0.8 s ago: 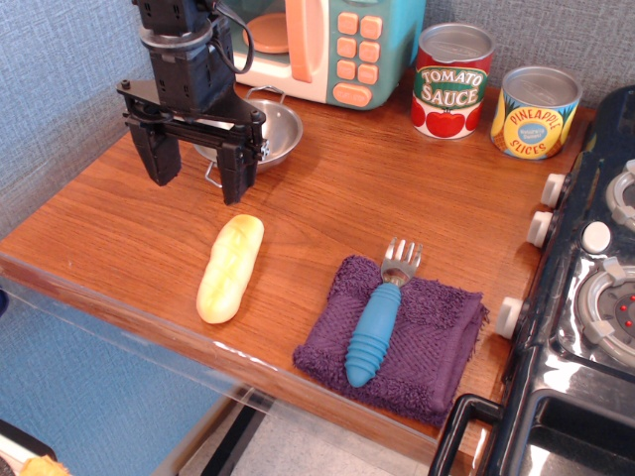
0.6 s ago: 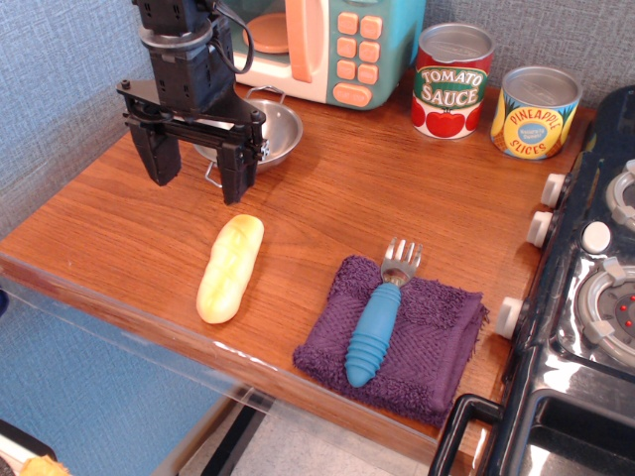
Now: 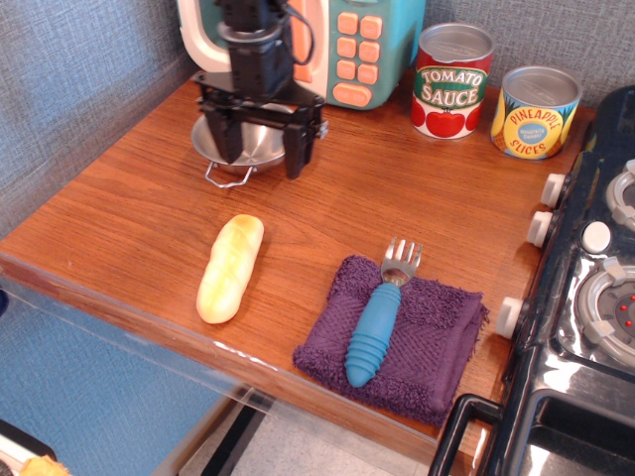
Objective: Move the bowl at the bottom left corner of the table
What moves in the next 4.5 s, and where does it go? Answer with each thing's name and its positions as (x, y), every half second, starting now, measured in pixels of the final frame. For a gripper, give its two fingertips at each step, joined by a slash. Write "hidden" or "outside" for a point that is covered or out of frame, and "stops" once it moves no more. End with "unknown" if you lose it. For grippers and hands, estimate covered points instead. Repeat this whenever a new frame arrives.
small metal bowl with wire handles: (247, 137) (246, 136) (240, 131) (234, 126) (198, 117) (122, 161) (73, 192) (70, 201) (81, 205) (84, 206)
black robot gripper: (230, 162)/(294, 178) (257, 136)/(313, 150) (262, 133)/(300, 143) (268, 129)/(287, 136) (240, 118)/(249, 123) (162, 168)/(173, 174) (112, 204)/(124, 210) (105, 210)/(122, 218) (100, 185)/(148, 200) (95, 167)/(155, 187)

